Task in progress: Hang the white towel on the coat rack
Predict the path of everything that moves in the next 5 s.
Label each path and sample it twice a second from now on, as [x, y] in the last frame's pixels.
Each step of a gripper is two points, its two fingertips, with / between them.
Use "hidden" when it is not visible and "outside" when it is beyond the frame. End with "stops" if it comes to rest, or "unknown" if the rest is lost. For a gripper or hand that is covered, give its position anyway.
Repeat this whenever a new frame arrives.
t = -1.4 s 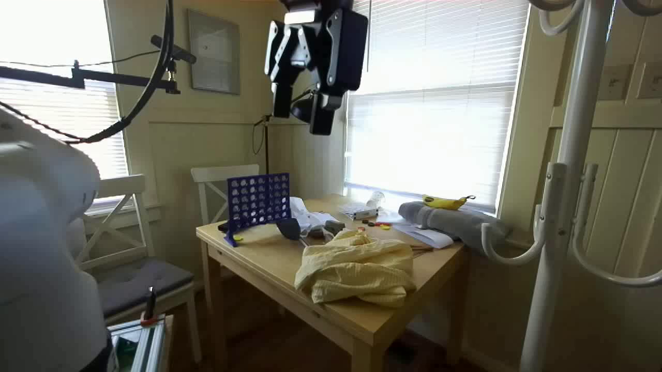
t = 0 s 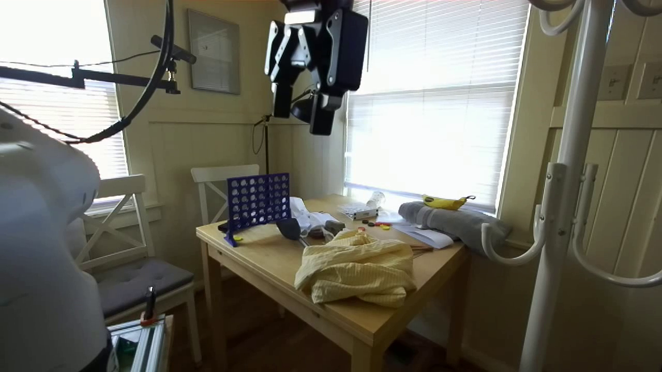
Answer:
gripper: [320, 134]/[284, 119] [356, 112]/[310, 107] [512, 25]/[417, 62] outside/[448, 20] outside/[442, 3] [463, 4]/[411, 31] [412, 51]/[378, 63] [413, 52]/[379, 64] [379, 103]/[349, 102] [374, 132]/[346, 131] [377, 161]/[350, 159]

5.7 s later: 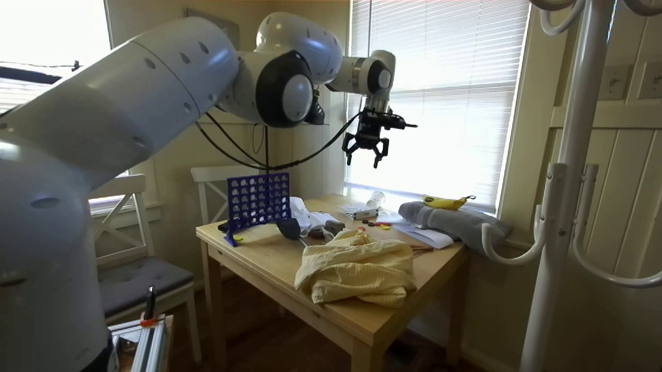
gripper: [376, 168]/[351, 166] [376, 173]/[350, 169] [371, 180]/[346, 174] [392, 194]/[365, 190] [395, 215]/[369, 213] [379, 219]/[354, 217] [373, 219]/[348, 216] [368, 220]/[344, 216] [349, 231]/[327, 224] [357, 239]/[337, 230] [371, 235]/[349, 231]

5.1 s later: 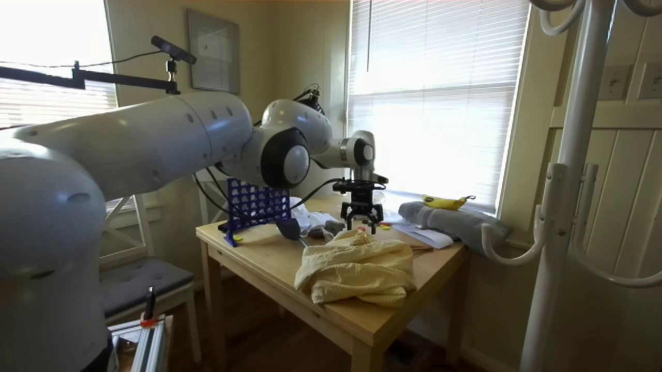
white towel: [360, 240] [360, 240] [360, 240] [360, 240] [360, 240] [360, 240] [360, 240] [361, 239] [364, 237] [372, 225] [372, 223]
yellow cloth: [356, 270] [356, 270] [356, 270] [356, 270] [356, 270] [356, 270] [356, 270] [357, 268] [360, 265] [367, 250] [364, 251]
gripper: [374, 233]/[352, 231] [378, 232]/[355, 233] [379, 240]/[356, 239] [361, 241]/[340, 235] [362, 242]/[343, 232] [369, 240]/[352, 231] [372, 249]/[352, 243] [367, 248]/[357, 245] [370, 238]/[368, 238] [382, 217]/[380, 217] [369, 234]/[367, 233]

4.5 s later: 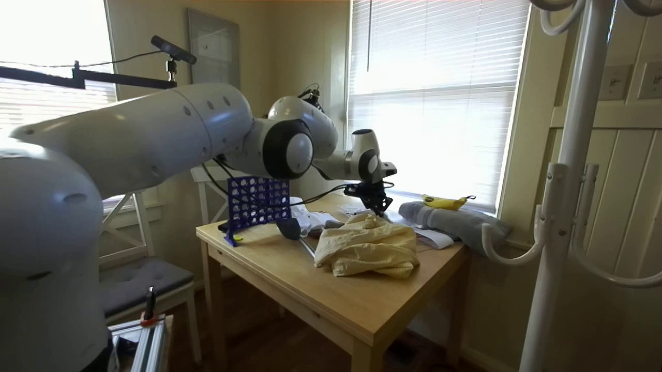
white towel: [372, 224] [372, 223] [371, 222] [370, 220] [371, 213] [371, 206] [372, 212] [380, 219] [398, 230] [415, 236] [455, 257]
gripper: [382, 217]/[380, 216] [368, 235]/[366, 235] [365, 232]/[363, 231] [373, 204]/[371, 204] [389, 173]/[387, 173] [374, 167]/[373, 167] [365, 185]/[364, 185] [376, 193]/[375, 193] [399, 216]/[397, 215] [414, 210]/[412, 209] [458, 178]/[455, 177]

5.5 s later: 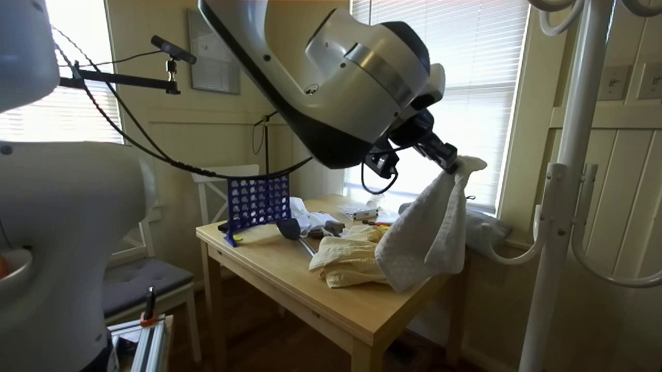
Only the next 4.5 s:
white towel: [429, 230] [435, 245] [442, 261] [456, 267] [470, 264] [501, 262] [524, 290] [512, 290] stops
gripper: [451, 170]/[448, 169] [450, 165]/[447, 163] [469, 208]/[467, 205] [470, 207]/[468, 205] [499, 215]/[499, 212] [540, 248]/[541, 245] [545, 296]/[548, 293] [524, 293]/[538, 273] [513, 250]/[520, 214] [502, 225]/[489, 201]

